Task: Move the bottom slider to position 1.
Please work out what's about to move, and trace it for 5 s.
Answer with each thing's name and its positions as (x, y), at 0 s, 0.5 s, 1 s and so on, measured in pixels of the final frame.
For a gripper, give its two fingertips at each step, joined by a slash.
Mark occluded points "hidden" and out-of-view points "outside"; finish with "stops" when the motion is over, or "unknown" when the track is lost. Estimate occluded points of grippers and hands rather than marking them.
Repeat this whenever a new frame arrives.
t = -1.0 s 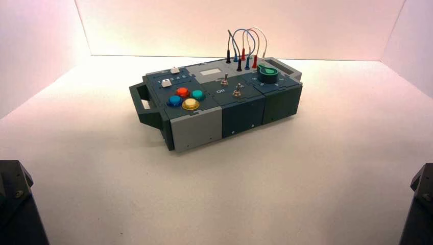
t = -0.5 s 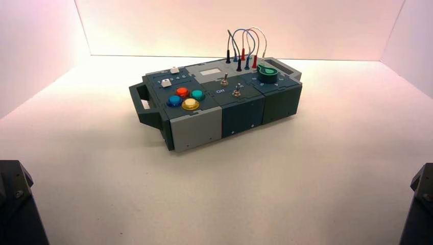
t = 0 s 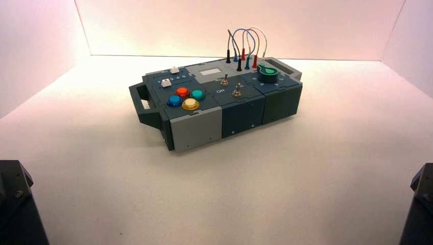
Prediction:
robot's left gripper: outside outside outside (144, 19)/(144, 19) (164, 48)/(164, 48) (168, 65)/(168, 65) (173, 71)/(173, 71) (173, 76)/(173, 76) (172, 79)/(172, 79) (171, 68)/(171, 68) (153, 49)/(153, 49)
robot's right gripper: outside (344, 8)/(344, 8) (321, 11)/(322, 11) (302, 16)/(302, 16) (296, 24)/(297, 24) (296, 23)/(296, 23) (296, 23)/(296, 23) (296, 23)/(296, 23) (296, 24)/(296, 24) (296, 26)/(296, 26) (297, 28)/(297, 28)

